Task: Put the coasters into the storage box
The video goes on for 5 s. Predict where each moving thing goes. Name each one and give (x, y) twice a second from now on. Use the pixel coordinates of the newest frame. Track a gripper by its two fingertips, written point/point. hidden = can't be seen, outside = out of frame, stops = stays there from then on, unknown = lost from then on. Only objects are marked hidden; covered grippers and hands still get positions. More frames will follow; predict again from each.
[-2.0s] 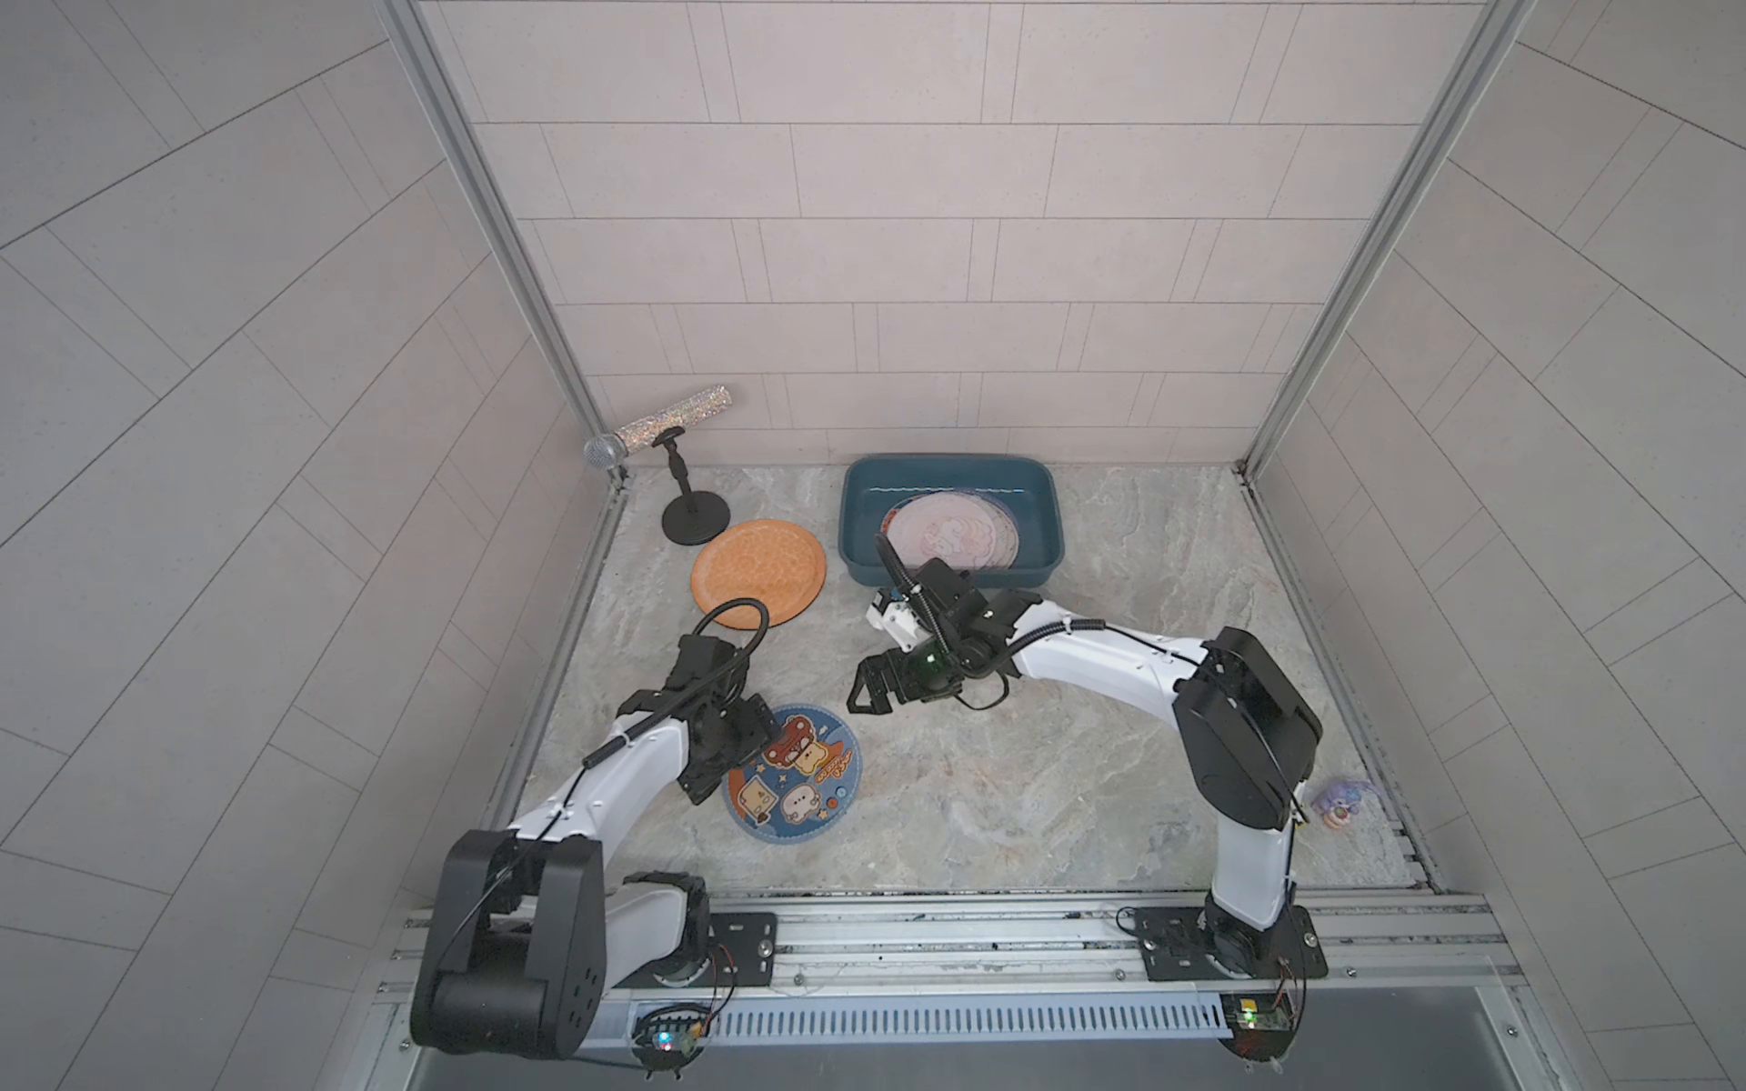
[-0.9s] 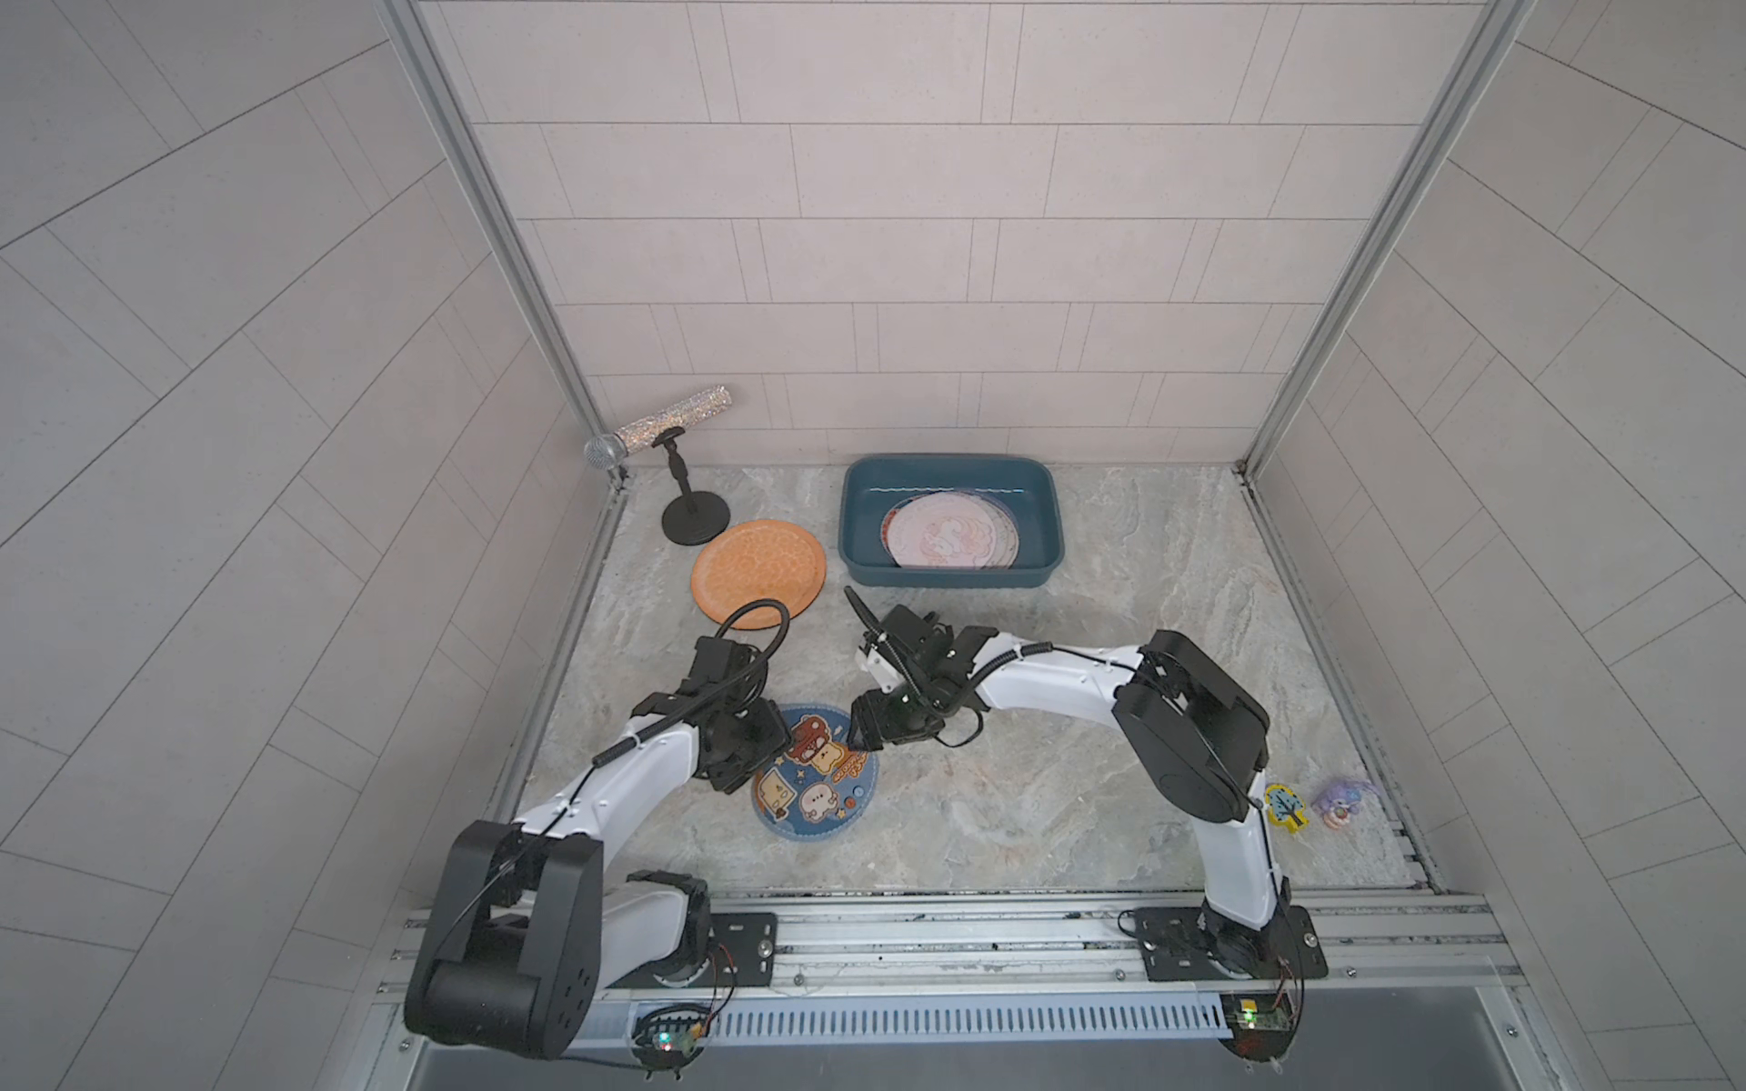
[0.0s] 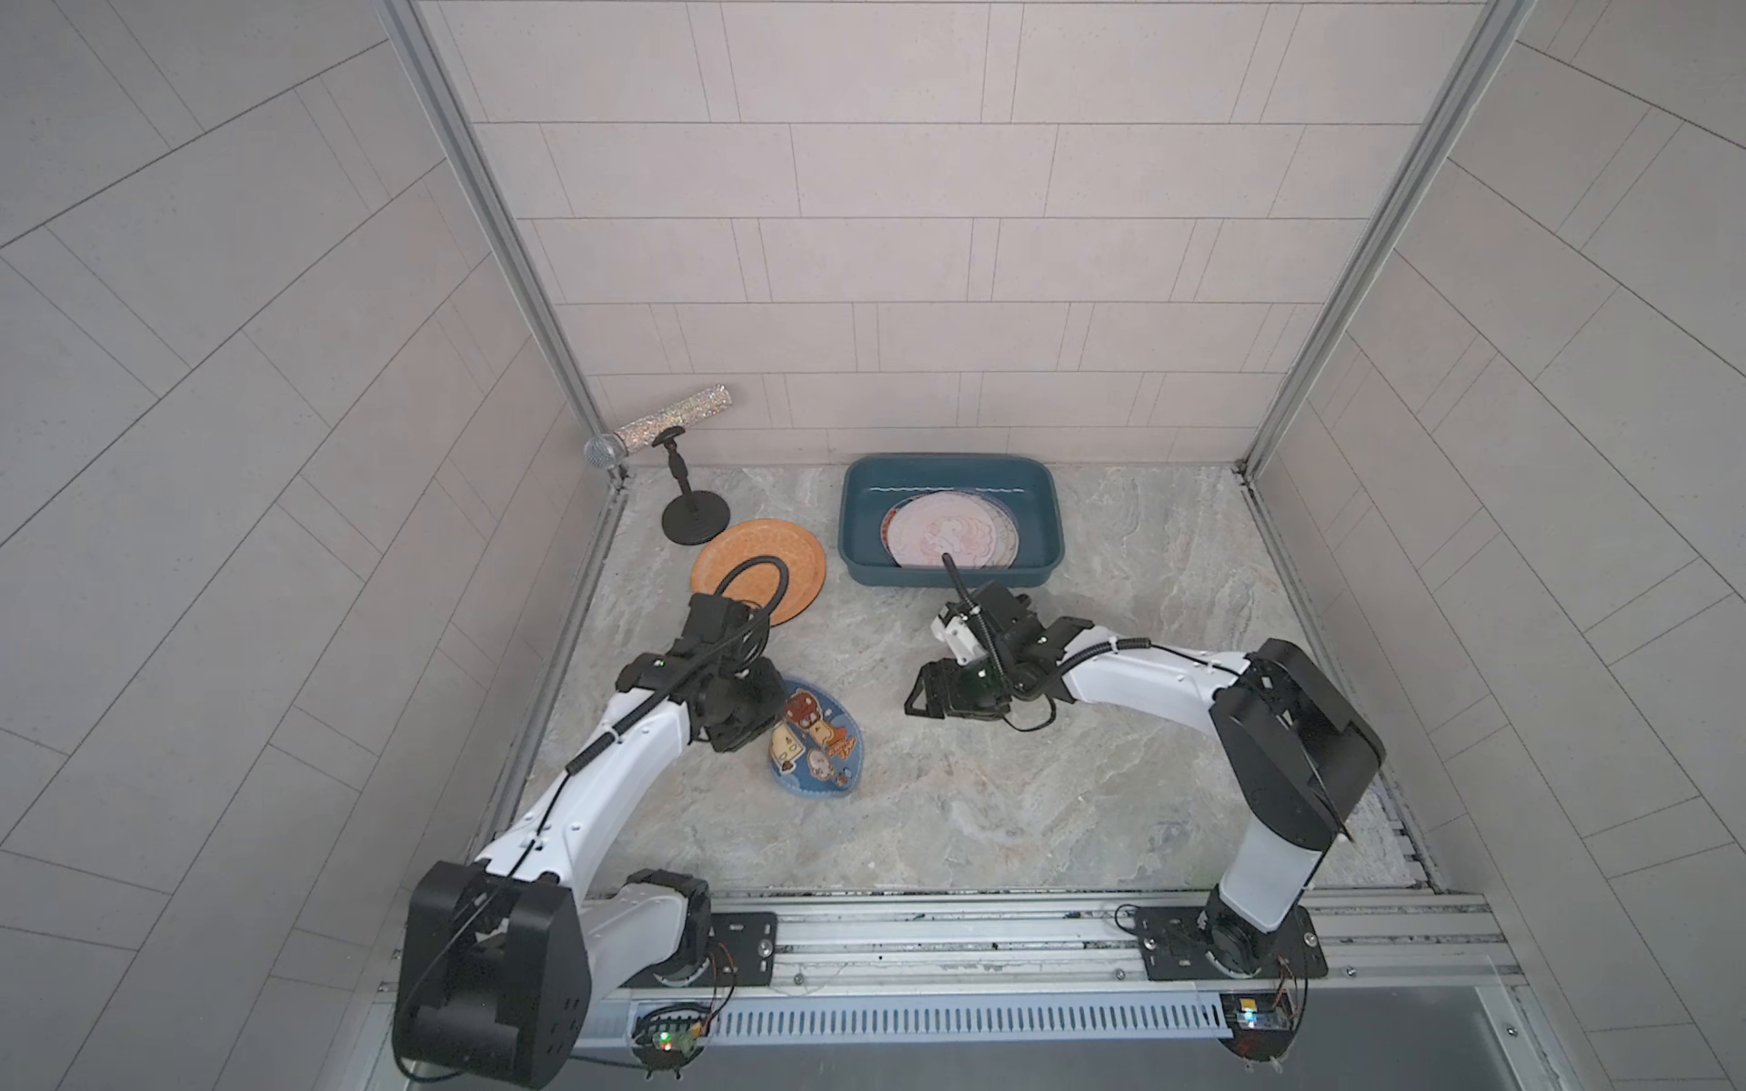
blue cartoon coaster: (810, 736) (851, 636) (926, 557) (986, 517) (980, 528) (965, 529) stops
left gripper: (780, 709)/(764, 726) (835, 586)/(827, 600) (917, 515)/(911, 526) (974, 482)/(970, 493) (963, 488)/(957, 505) (940, 473)/(935, 500) (893, 453)/(890, 490) (817, 460)/(819, 495) (809, 469)/(810, 503) stops
right gripper: (919, 674)/(908, 712) (966, 657)/(947, 698) (988, 645)/(965, 682) (1001, 638)/(977, 674) (1001, 638)/(977, 674) (1001, 638)/(977, 674) (1001, 638)/(977, 674) (1001, 638)/(976, 673) (1000, 634)/(974, 670) stops

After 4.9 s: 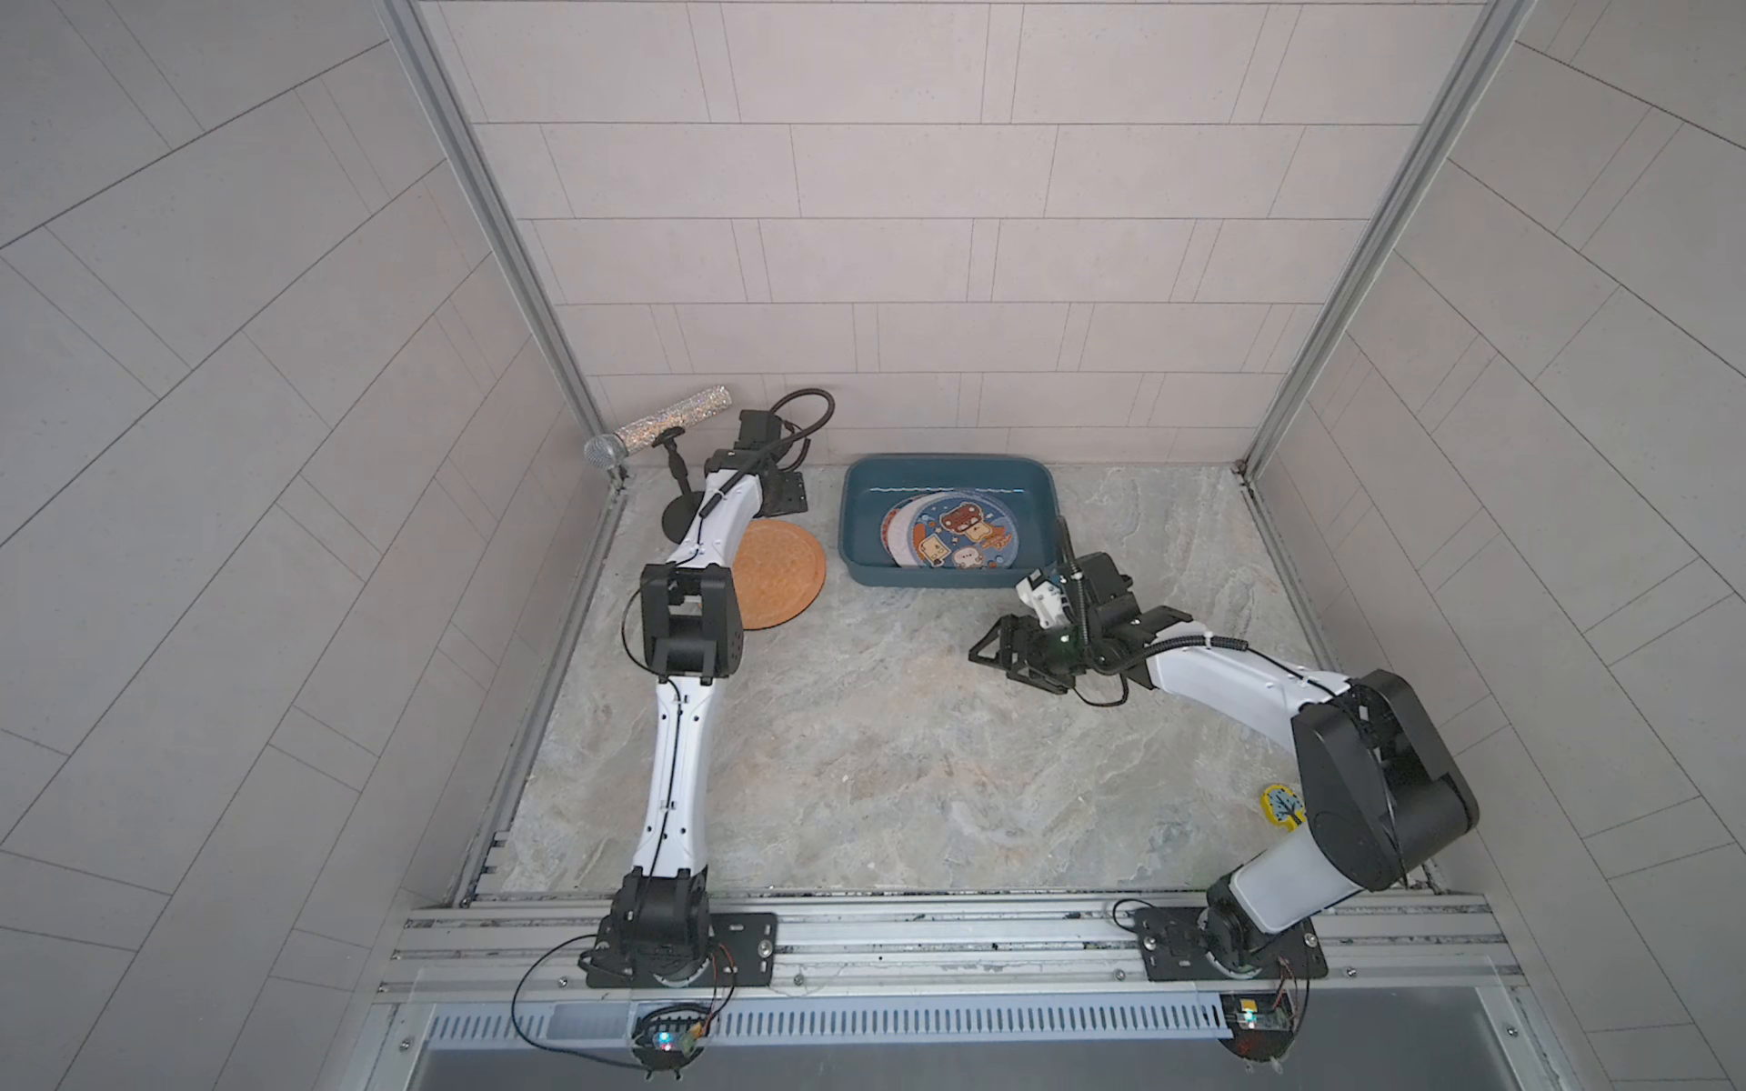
left gripper: (802, 477)/(805, 510) (790, 479)/(797, 512) (781, 479)/(792, 509) (779, 487)/(790, 517) (783, 496)/(792, 526) (776, 504)/(785, 535) (753, 509)/(762, 544) (730, 514)/(738, 552) (728, 514)/(736, 552) (746, 514)/(753, 551) (761, 528)/(765, 565)
right gripper: (996, 625)/(969, 657) (997, 620)/(970, 653) (999, 614)/(971, 646) (1000, 613)/(972, 645) (1002, 610)/(973, 643) (1006, 607)/(976, 640) (1013, 604)/(981, 637) (1019, 601)/(986, 633) stops

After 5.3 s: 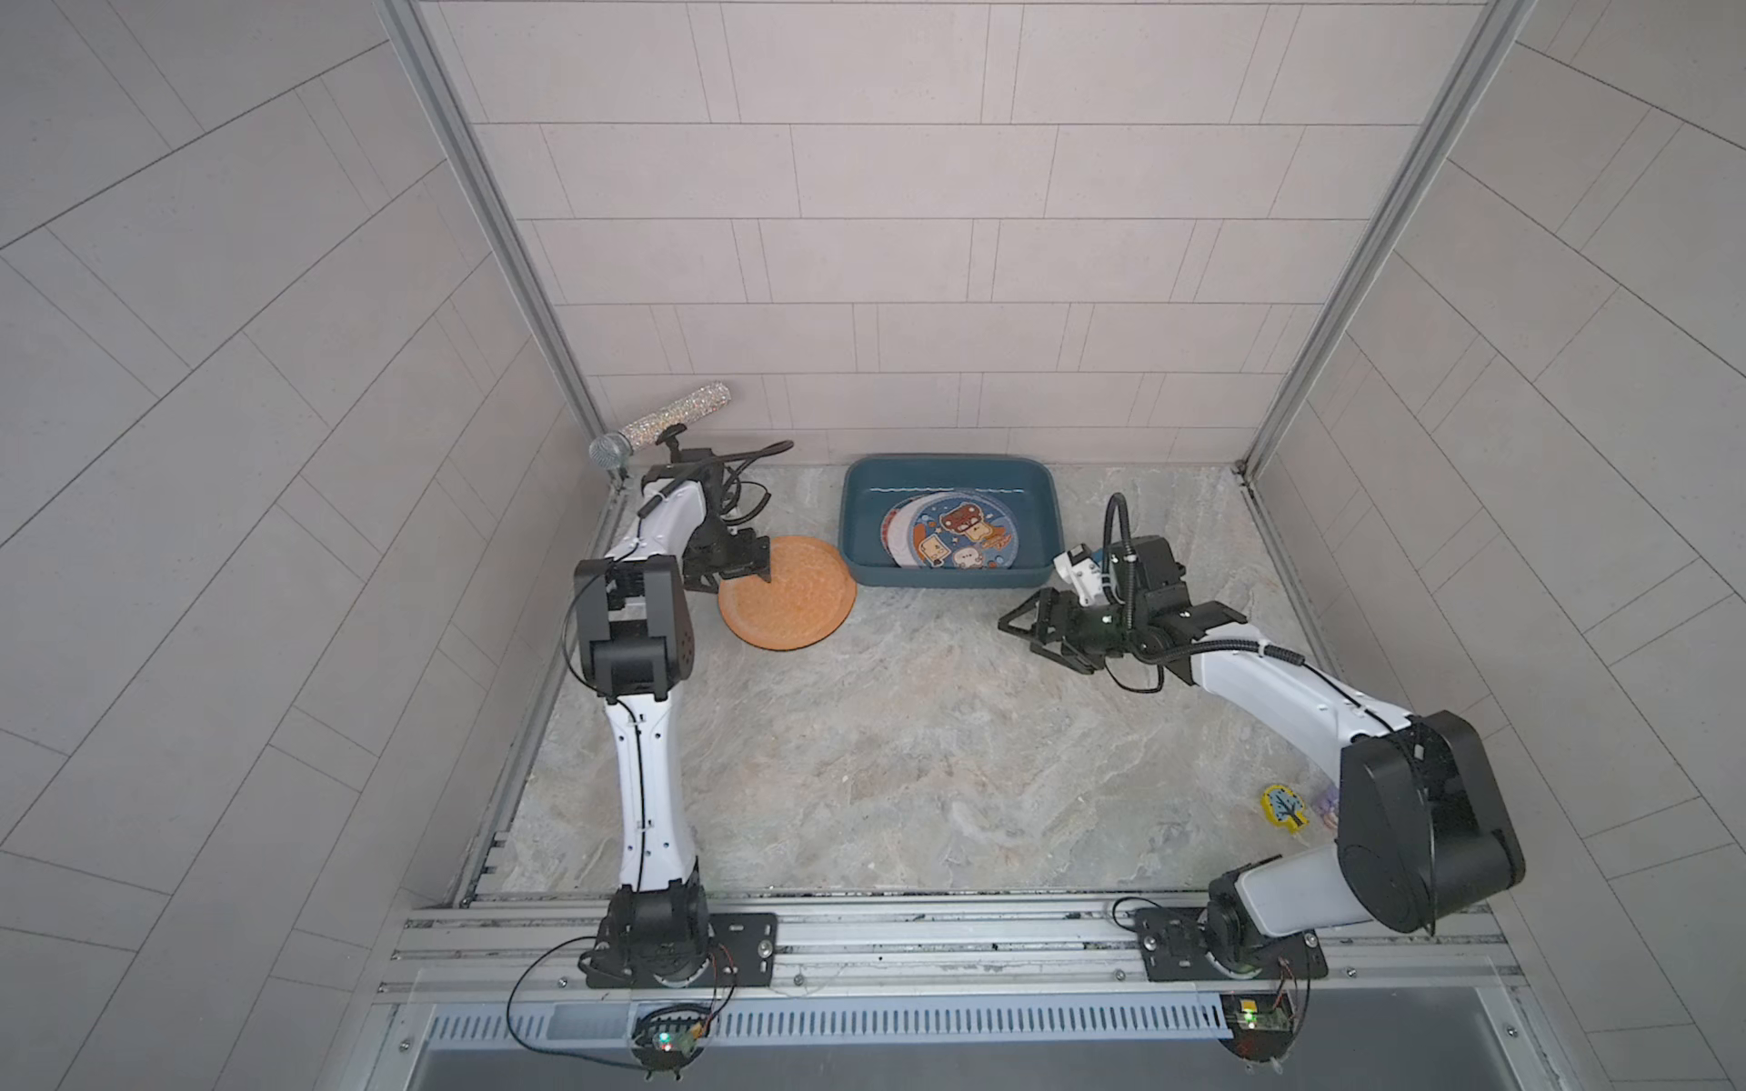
orange round coaster: (786, 592) (786, 573) (786, 573) (786, 573) (798, 594) (813, 619) (838, 644) (841, 646) (857, 658) (902, 681) (908, 685)
left gripper: (764, 540)/(767, 578) (791, 480)/(794, 518) (802, 502)/(805, 540) (807, 484)/(809, 520) (804, 509)/(807, 547) (800, 546)/(803, 587) (813, 592)/(816, 634) (818, 553)/(821, 592) (843, 578)/(845, 618) (879, 631)/(879, 674) (886, 634)/(886, 677)
right gripper: (1034, 597)/(999, 625) (1037, 595)/(1001, 625) (1039, 597)/(1004, 627) (1037, 600)/(1004, 632) (1039, 598)/(1005, 630) (1042, 595)/(1006, 625) (1038, 598)/(1006, 629) (1032, 605)/(1000, 638) (1024, 618)/(991, 653) (983, 643)/(962, 683) (962, 649)/(953, 690)

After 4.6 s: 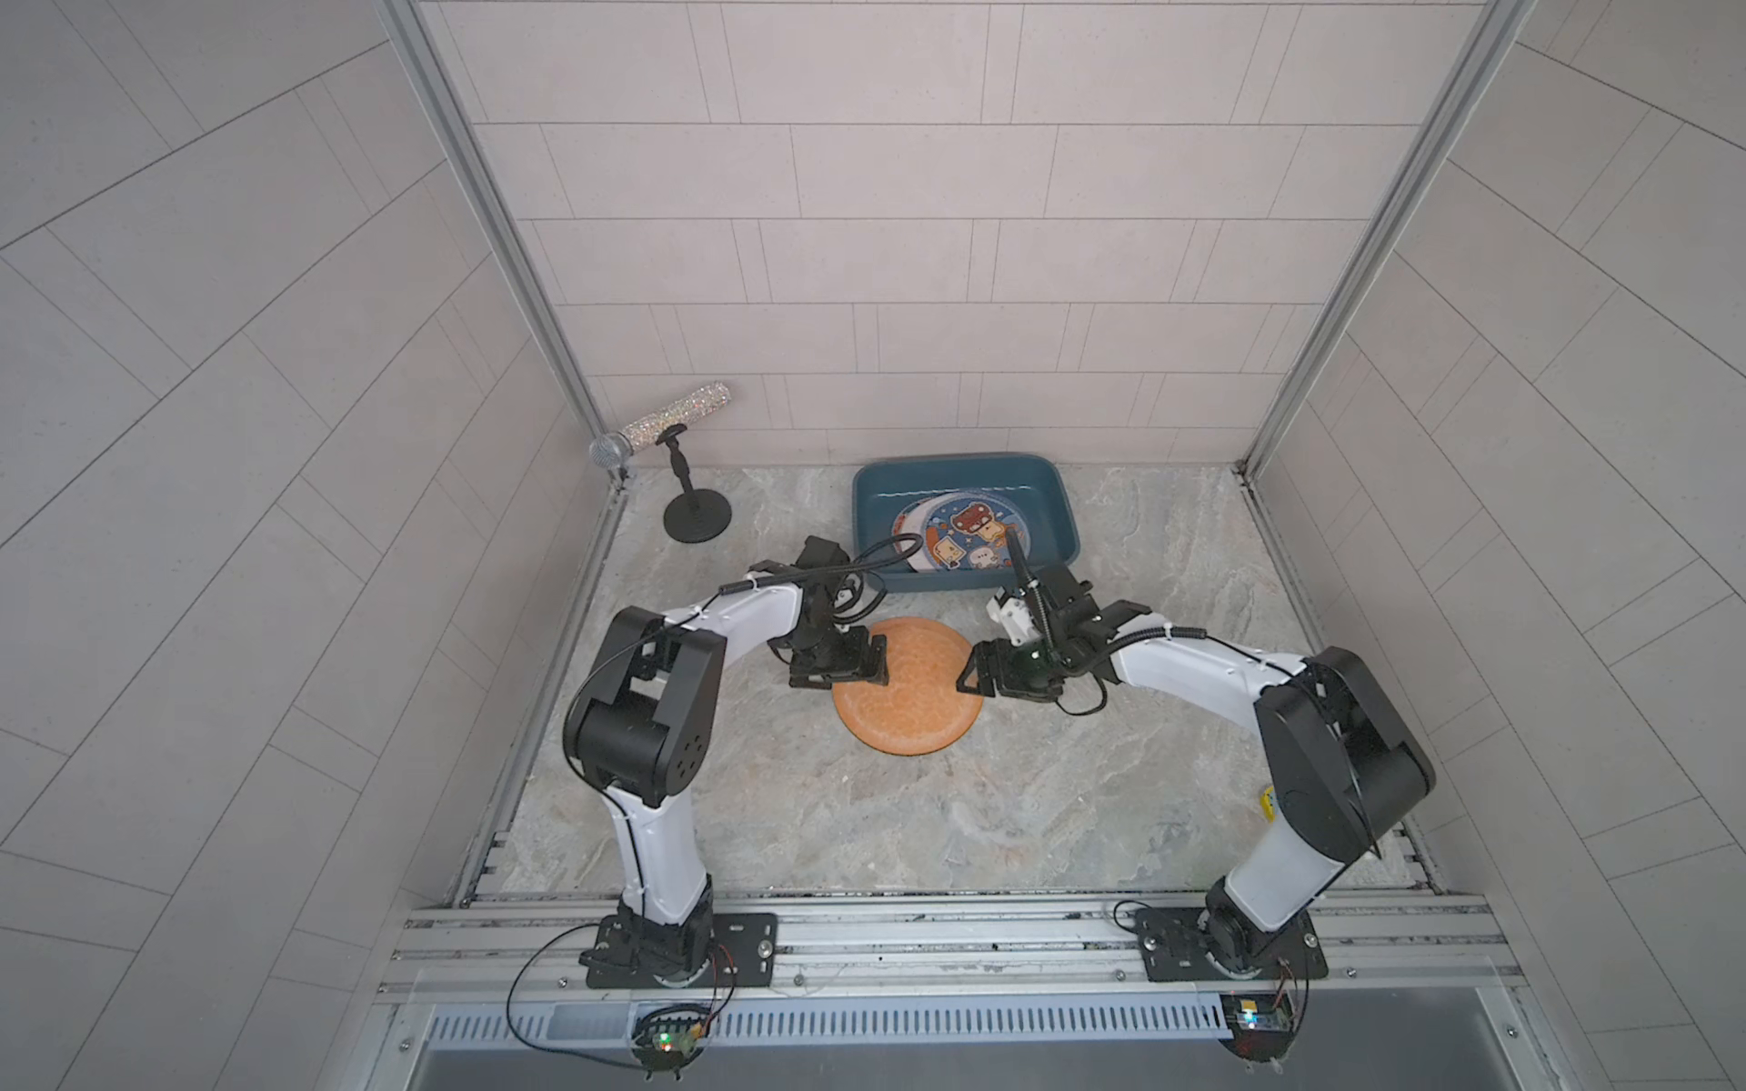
orange round coaster: (908, 685) (908, 685) (908, 674) (911, 682) (919, 611) (944, 547) (951, 507) (949, 512) stops
left gripper: (884, 638)/(884, 682) (887, 633)/(887, 676) (898, 630)/(900, 674) (892, 644)/(889, 676) (908, 586)/(908, 608) (926, 531)/(930, 549) (929, 496)/(935, 512) (921, 486)/(932, 512) (917, 490)/(926, 522) (837, 565)/(837, 603) (765, 612)/(768, 647)
right gripper: (977, 646)/(958, 687) (960, 649)/(952, 690) (944, 649)/(936, 690) (947, 655)/(936, 693) (1012, 633)/(990, 674) (1020, 638)/(999, 679) (1026, 641)/(1004, 682) (1027, 641)/(1006, 682) (1035, 633)/(1016, 674) (1062, 602)/(1057, 644) (1108, 603)/(1108, 647)

